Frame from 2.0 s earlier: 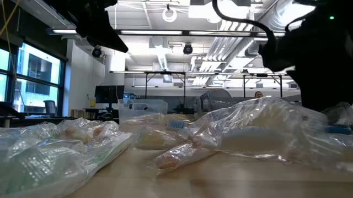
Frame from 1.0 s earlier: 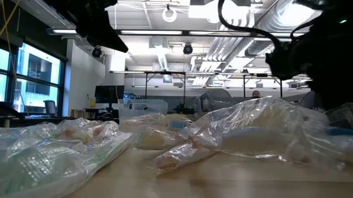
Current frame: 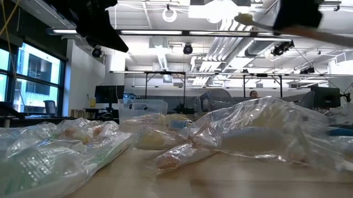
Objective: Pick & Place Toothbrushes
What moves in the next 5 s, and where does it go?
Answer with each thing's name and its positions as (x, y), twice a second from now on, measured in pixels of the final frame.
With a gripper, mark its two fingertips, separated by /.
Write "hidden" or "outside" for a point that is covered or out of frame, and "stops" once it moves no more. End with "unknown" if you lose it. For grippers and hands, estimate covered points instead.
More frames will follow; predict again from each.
wrapped orange toothbrush: (299, 31) (251, 27) (207, 25) (186, 27) (186, 26) (186, 28) (182, 31) (178, 34) (178, 34) stops
robot's left gripper: (128, 50)/(128, 50) (139, 33)/(139, 32) (161, 8)/(161, 8) (169, 3)/(169, 2) (171, 9)/outside (178, 8)/outside (178, 7)/outside (178, 8)/(176, 2) (177, 8)/(176, 5) (177, 8)/(177, 8) (176, 12)/(176, 12)
robot's right gripper: (274, 32)/(274, 33) (222, 32)/(222, 33) (195, 6)/(195, 6) (177, 11)/(177, 11) (176, 11)/(176, 11) (177, 13)/(177, 13) (174, 21)/(174, 21) (169, 18)/(169, 18) (169, 17)/(169, 18) (169, 15)/(169, 18) outside/(181, 13)

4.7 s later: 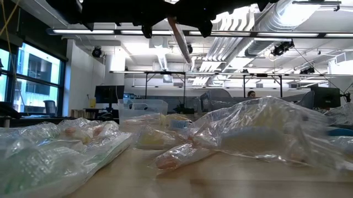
wrapped orange toothbrush: (177, 33) (174, 36) (167, 54) (154, 60) (147, 90) (148, 99) (150, 109) (151, 116) stops
robot's left gripper: (177, 9)/(177, 8) (177, 12)/(176, 12) (171, 39)/(171, 39) (158, 51)/(158, 51) (152, 80)/(152, 80) (154, 94)/(154, 94) (143, 100)/(148, 98) (140, 99)/(149, 96) (143, 87)/(151, 84) (144, 75)/(148, 73) (142, 65)/(143, 65)
robot's right gripper: (168, 13)/(170, 19) outside/(196, 10) (226, 22)/(225, 34) (226, 23)/(225, 35) (226, 23)/(225, 35) (226, 23)/(225, 35) (226, 23)/(225, 35) (226, 23)/(225, 35) (226, 23)/(225, 35) stops

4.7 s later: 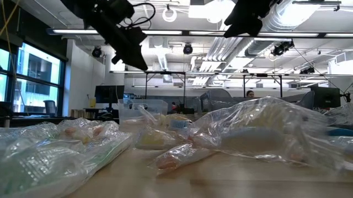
robot's left gripper: (146, 69)/(147, 68) (136, 63)/(136, 63) (107, 67)/(107, 67) (75, 76)/(75, 76) (69, 81)/(71, 80) (50, 103)/(59, 104) (62, 119)/(71, 118) (57, 122)/(67, 121) (49, 133)/(59, 133) (49, 133)/(53, 134) (55, 127)/(56, 127)
robot's right gripper: (225, 25)/(225, 36) (225, 25)/(225, 36) (223, 23)/(223, 34) (223, 23)/(223, 34) (223, 23)/(223, 34) (223, 25)/(223, 36) (228, 43)/(228, 52) stops

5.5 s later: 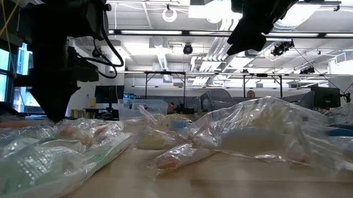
wrapped orange toothbrush: (46, 123) (73, 102) (106, 83) (125, 75) (133, 72) (144, 72) (146, 90) (146, 96) (143, 104) (139, 114) (139, 114)
robot's left gripper: (56, 124)/(57, 124) (74, 103)/(75, 103) (112, 76)/(113, 76) (132, 74)/(133, 74) (136, 72)/(136, 72) (144, 70)/(144, 70) (144, 92)/(145, 91) (144, 97)/(145, 97) (140, 101)/(143, 100) (141, 99)/(146, 98) (141, 86)/(145, 84)
robot's right gripper: (228, 44)/(228, 54) (228, 44)/(228, 54) (227, 44)/(228, 53) (222, 46)/(225, 52) (229, 56)/(230, 56) (225, 51)/(225, 51) stops

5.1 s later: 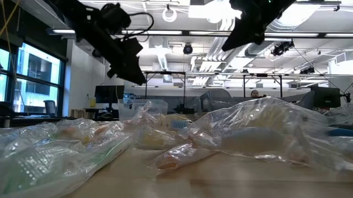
robot's left gripper: (142, 83)/(145, 81) (143, 62)/(143, 62) (115, 73)/(115, 73) (95, 88)/(95, 88) (92, 89)/(95, 88) (84, 105)/(92, 104) (71, 121)/(79, 122) (69, 130)/(77, 132) (71, 132)/(77, 134) (73, 133)/(74, 134) (61, 121)/(61, 121)
robot's right gripper: (223, 50)/(223, 50) (217, 42)/(217, 42) (218, 39)/(218, 39) (218, 39)/(218, 39) (218, 39)/(218, 39) (216, 47)/(216, 47) (215, 54)/(215, 55) (217, 56)/(217, 56) (218, 57)/(218, 57) (218, 57)/(218, 57) (221, 59)/(221, 59)

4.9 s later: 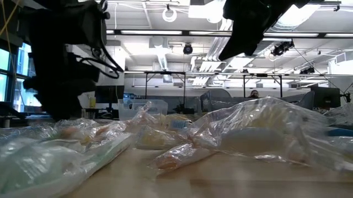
wrapped orange toothbrush: (72, 130) (85, 98) (127, 60) (144, 56) (150, 63) (151, 86) (150, 101) (147, 110) stops
robot's left gripper: (63, 126)/(64, 126) (77, 100)/(77, 100) (122, 63)/(123, 63) (136, 64)/(136, 63) (148, 71)/(149, 71) (151, 94)/(151, 94) (148, 104)/(149, 104) (145, 105)/(151, 103) (145, 105)/(152, 103) (150, 103)/(154, 102) (158, 82)/(160, 81)
robot's right gripper: (220, 59)/(220, 59) (221, 59)/(221, 59) (217, 54)/(217, 54) (215, 53)/(215, 53) (214, 56)/(214, 56) (215, 57)/(215, 57) stops

